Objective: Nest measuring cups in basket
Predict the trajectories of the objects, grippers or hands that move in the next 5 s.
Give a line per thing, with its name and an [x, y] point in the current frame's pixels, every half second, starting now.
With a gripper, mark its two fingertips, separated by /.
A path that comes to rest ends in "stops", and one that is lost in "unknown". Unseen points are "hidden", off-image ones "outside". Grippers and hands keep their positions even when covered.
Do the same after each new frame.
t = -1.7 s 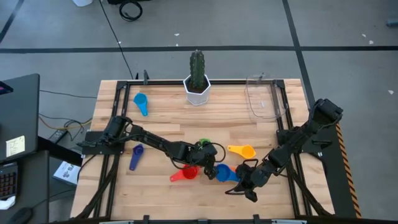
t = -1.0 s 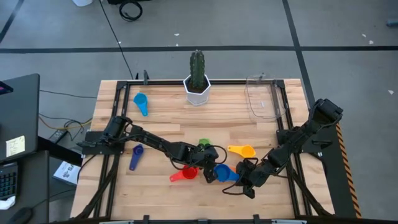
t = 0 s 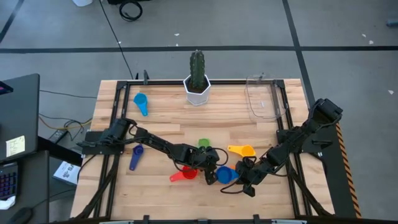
robot's left gripper: [216, 168]/[216, 169] [216, 170]/[216, 170] [215, 170]/[215, 170] [215, 170]/[215, 170] [215, 170]/[215, 170] [215, 170]/[215, 170] [215, 170]/[215, 170] [212, 166]/[212, 166] [198, 166]/[199, 166] [181, 180]/[181, 180] [175, 171]/[176, 174]
robot's right gripper: [236, 184]/[236, 184] [240, 183]/[240, 183] [243, 182]/[243, 182] [244, 176]/[244, 176] [241, 172]/[241, 172] [237, 166]/[237, 166] [229, 163]/[229, 163] [231, 162]/[231, 162] [241, 157]/[241, 157] [247, 160]/[247, 160] [248, 163]/[248, 162]

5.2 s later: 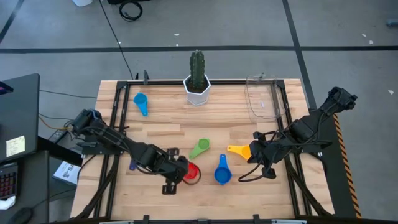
robot's left gripper: [181, 173]/[181, 177] [201, 164]/[201, 168] [206, 151]/[207, 155] [212, 155]/[212, 155] [217, 153]/[217, 153] [217, 153]/[217, 153] [210, 156]/[209, 156] [206, 168]/[206, 168] [212, 174]/[212, 174] [214, 173]/[214, 173] [218, 163]/[218, 163]
robot's right gripper: [248, 163]/[248, 162] [244, 178]/[244, 178] [228, 190]/[228, 189] [224, 192]/[224, 192] [225, 187]/[225, 187] [227, 181]/[227, 181] [230, 184]/[230, 184] [234, 165]/[234, 165] [232, 162]/[233, 162] [231, 165]/[231, 165] [230, 174]/[230, 174]

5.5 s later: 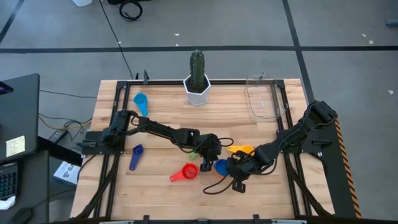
robot's left gripper: [218, 162]/[218, 162] [216, 161]/[216, 162] [210, 156]/[210, 156] [192, 159]/[192, 159] [177, 168]/[177, 171] [179, 168]/[179, 171] [171, 164]/[171, 167] [169, 165]/[169, 168] [172, 164]/[172, 167] stops
robot's right gripper: [230, 175]/[230, 175] [233, 178]/[233, 177] [236, 170]/[236, 170] [228, 171]/[228, 171] [226, 172]/[225, 169] [228, 176]/[226, 173] [212, 176]/[210, 173] [215, 167]/[214, 164] [224, 151]/[224, 151] [226, 151]/[226, 151] [228, 155]/[228, 155]

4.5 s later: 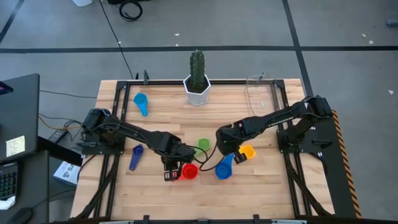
robot's left gripper: [172, 164]/[173, 167] [172, 164]/[173, 167] [172, 163]/[173, 167] [172, 163]/[173, 167] [175, 164]/[175, 168] [206, 169]/[206, 173] [225, 168]/[225, 168] [216, 179]/[216, 179] [207, 183]/[207, 183] [210, 184]/[210, 184] [212, 179]/[212, 179]
robot's right gripper: [226, 151]/[226, 151] [228, 155]/[228, 155] [233, 162]/[233, 162] [234, 176]/[234, 176] [229, 163]/[229, 163] [248, 144]/[248, 144] [268, 132]/[268, 132] [267, 136]/[267, 136] [250, 150]/[250, 150] [238, 160]/[238, 160] [235, 170]/[235, 170]

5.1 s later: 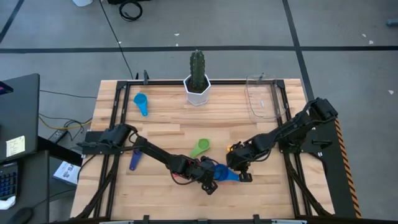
large blue measuring cup: [224, 174] [226, 176] [227, 173] [228, 172] [228, 172] [228, 172] [228, 172] [228, 172] [230, 171] [231, 170] [232, 169]
red measuring cup: [188, 169] [193, 165] [195, 163] stops
robot's left gripper: [213, 178]/[213, 178] [216, 171]/[216, 171] [218, 166]/[218, 166] [217, 166]/[217, 166] [221, 181]/[221, 181] [235, 175]/[235, 175] [235, 181]/[235, 181] [221, 189]/[221, 189] [220, 174]/[220, 174] [222, 169]/[222, 169] [224, 162]/[224, 162]
robot's right gripper: [235, 171]/[235, 171] [233, 177]/[233, 177] [232, 175]/[232, 175] [238, 173]/[238, 173] [234, 162]/[234, 162] [229, 154]/[229, 154] [225, 151]/[225, 151] [227, 158]/[227, 158] [230, 165]/[230, 165] [232, 168]/[232, 168] [234, 169]/[234, 169]

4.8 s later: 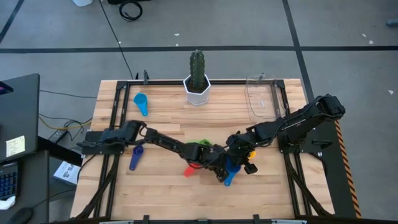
red measuring cup: [196, 164] [197, 163] [198, 162] [198, 162] [198, 162] [198, 162] [198, 162] [201, 165] [212, 164] [219, 165] [226, 166]
robot's left gripper: [223, 165]/[223, 165] [226, 158]/[226, 158] [228, 153]/[228, 153] [209, 158]/[210, 159] [202, 158]/[205, 162] [204, 161]/[206, 165] [203, 161]/[205, 164] [209, 167]/[210, 168] [225, 165]/[225, 166] [235, 164]/[235, 164] [238, 170]/[238, 171]
robot's right gripper: [233, 168]/[233, 168] [234, 169]/[234, 169] [232, 165]/[232, 165] [236, 153]/[236, 153] [238, 146]/[238, 146] [238, 146]/[238, 146] [238, 147]/[238, 146] [246, 138]/[246, 138] [263, 124]/[263, 124] [268, 122]/[268, 122] [268, 123]/[268, 122]

